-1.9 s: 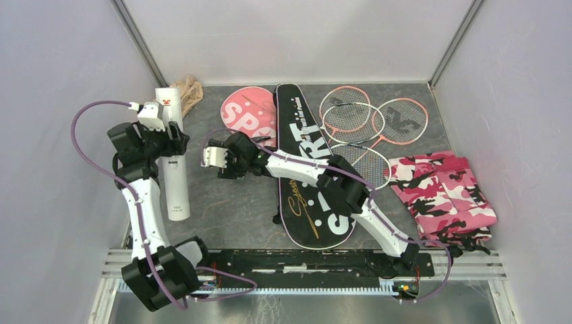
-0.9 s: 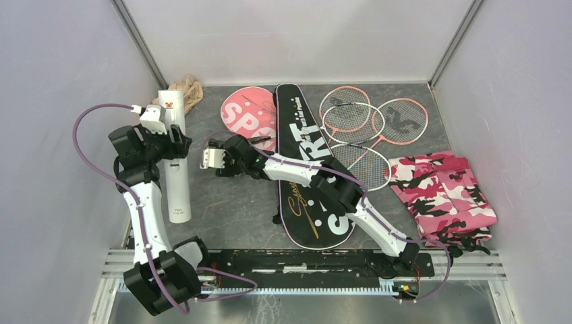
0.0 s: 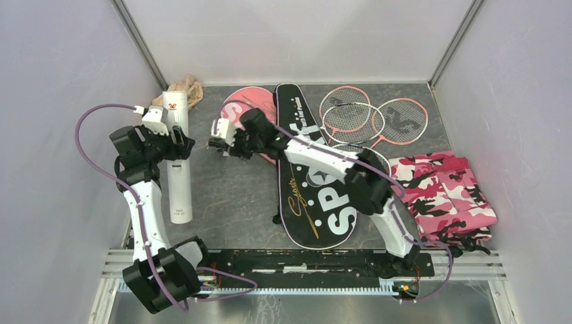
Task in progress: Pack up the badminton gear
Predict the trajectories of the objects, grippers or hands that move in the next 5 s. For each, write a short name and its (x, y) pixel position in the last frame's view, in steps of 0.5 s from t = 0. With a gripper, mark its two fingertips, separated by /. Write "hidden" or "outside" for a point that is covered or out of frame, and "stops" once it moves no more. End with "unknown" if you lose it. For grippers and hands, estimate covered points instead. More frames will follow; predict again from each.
white shuttlecock tube: (178, 158) (190, 154) (208, 153) (209, 153) (209, 153) (209, 153) (209, 153) (209, 153) (210, 153) (213, 156) (224, 160)
white shuttlecock: (221, 149) (298, 139) (361, 164) (370, 174) (368, 171) (371, 171) (376, 172) (377, 170) (379, 166) (372, 143) (335, 111)
robot's left gripper: (176, 138)/(193, 140) (194, 135)/(209, 139) (214, 135)/(228, 143) (215, 135)/(229, 143) (214, 134)/(229, 143) (215, 136)/(229, 144) (215, 135)/(229, 144) (215, 135)/(229, 144) (215, 135)/(229, 144) (218, 138)/(231, 148) (234, 144)/(244, 158)
robot's right gripper: (231, 153)/(232, 146) (299, 140)/(301, 135) (364, 165)/(367, 163) (364, 172)/(368, 171) (363, 171)/(375, 168) (366, 161)/(383, 151) (370, 159)/(382, 146) (375, 166)/(380, 157) (379, 166)/(380, 165) (379, 144)/(379, 144) (338, 111)/(338, 111)

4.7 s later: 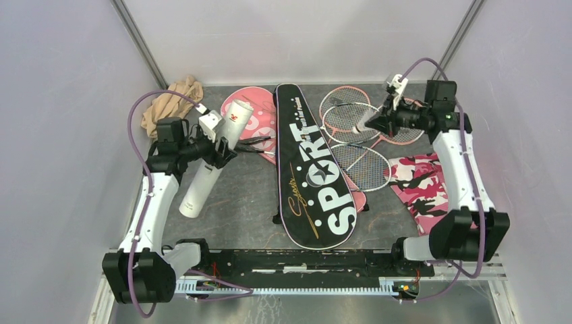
white shuttlecock tube: (215, 158) (231, 162) (243, 165) (246, 168) (246, 171) (246, 172) (245, 172) (244, 172) (243, 171) (240, 173) (235, 173)
white shuttlecock: (365, 124) (315, 106) (297, 120) (292, 135) hidden hidden hidden hidden hidden hidden hidden
robot's left gripper: (224, 141)/(237, 153) (244, 148)/(252, 164) (258, 155)/(262, 173) (260, 158)/(263, 177) (261, 162)/(263, 181) (259, 162)/(262, 181) (259, 161)/(262, 180) (258, 162)/(261, 181) (258, 159)/(262, 178) (256, 162)/(261, 178) (243, 156)/(253, 168)
robot's right gripper: (365, 123)/(365, 123) (318, 107)/(318, 107) (297, 126)/(297, 126) (291, 148)/(291, 147) (292, 158)/(292, 143) (299, 163)/(298, 138) (297, 170)/(295, 145) (283, 187)/(278, 165) (297, 176)/(294, 147) (320, 173)/(324, 145) (316, 191)/(316, 171)

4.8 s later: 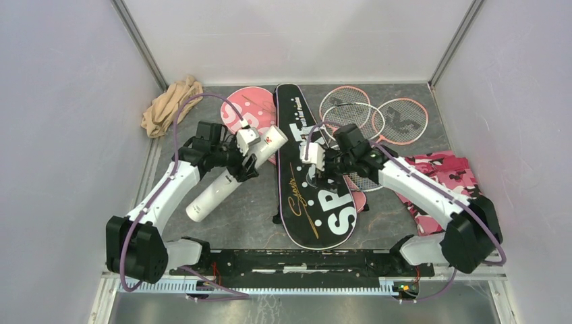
white shuttlecock tube: (237, 174) (230, 170) (228, 169) (233, 171) (242, 174) (250, 176) stops
clear round tube lid: (320, 175) (320, 175) (320, 175) (320, 169) (313, 163) (307, 158) (304, 156) stops
robot's left gripper: (249, 160)/(258, 173) (238, 153)/(249, 165) (240, 153)/(250, 164) (244, 156)/(251, 170) (258, 167)/(258, 183) (268, 171)/(266, 188) stops
robot's right gripper: (316, 187)/(317, 165) (317, 191)/(317, 175) (317, 184)/(317, 184) (315, 159)/(315, 159) (310, 149)/(310, 149) (306, 161)/(306, 161) (304, 164)/(304, 164) (303, 166)/(303, 166) (302, 167)/(302, 167) (303, 174)/(301, 166) (301, 177)/(299, 168)

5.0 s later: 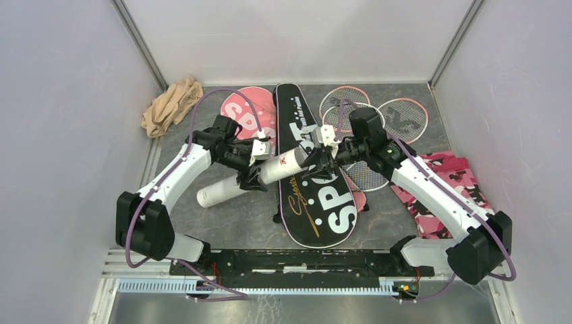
white shuttlecock tube: (251, 177) (250, 179) (249, 180) (227, 176) (214, 181) (211, 192) stops
clear round tube lid: (301, 158) (301, 160) (301, 161) (279, 157) (265, 159) (262, 168) stops
robot's left gripper: (270, 173)/(268, 189) (269, 174)/(267, 191) (267, 177)/(266, 193) (247, 168)/(249, 184) (223, 181)/(227, 196) (223, 179)/(229, 195) (224, 165)/(234, 186) (253, 157)/(256, 181) (287, 145)/(279, 168) (295, 156)/(282, 173) (292, 162)/(285, 169)
robot's right gripper: (301, 177)/(299, 167) (301, 179)/(299, 161) (300, 181)/(298, 161) (323, 160)/(327, 135) (332, 166)/(341, 143) (335, 176)/(345, 156) (332, 181)/(341, 164) (341, 164)/(341, 164) (345, 147)/(345, 147) (345, 151)/(345, 150) (344, 147)/(346, 143)

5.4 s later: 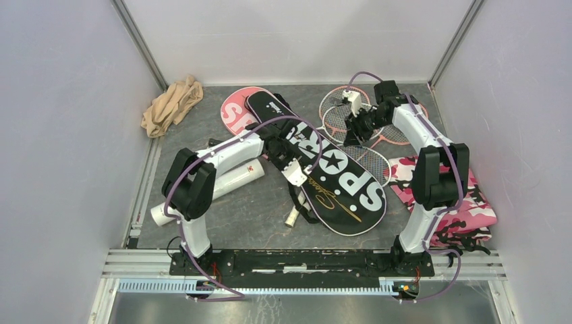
black SPORT racket bag: (322, 166) (317, 141) (311, 101) (330, 73) (342, 68) (342, 83) (340, 110) (342, 137) (337, 160) stops
robot's left gripper: (290, 162)/(290, 162) (301, 129)/(301, 129) (307, 95)/(307, 95) (313, 76)/(313, 76) (327, 71)/(327, 71) (336, 74)/(336, 74) (336, 99)/(336, 99) (337, 116)/(337, 116) (331, 139)/(331, 139) stops
robot's right gripper: (344, 144)/(349, 138) (348, 117)/(361, 102) (356, 81)/(378, 64) (353, 79)/(370, 61) (346, 87)/(358, 69) (341, 81)/(352, 69) (339, 90)/(348, 78) (339, 119)/(346, 107) (336, 115)/(342, 109) stops

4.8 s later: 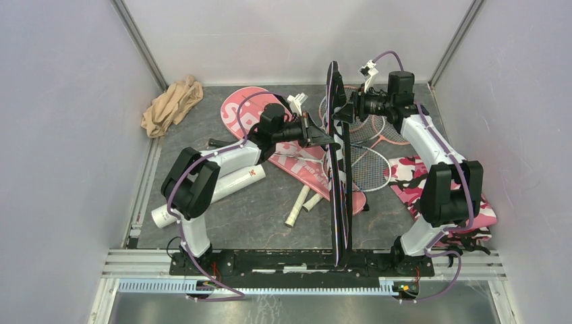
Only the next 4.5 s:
black SPORT racket bag: (340, 162) (340, 162) (342, 162) (343, 161) (341, 159) (341, 159) (342, 159) (343, 159) (350, 153) (367, 145)
robot's right gripper: (333, 116)/(339, 112) (330, 117)/(336, 113) (330, 120)/(331, 119) (338, 117)/(338, 117) (340, 118)/(349, 111) (333, 125)/(346, 113) (329, 127)/(343, 116) (344, 123)/(351, 117) (360, 117)/(360, 117) (383, 106)/(383, 106)

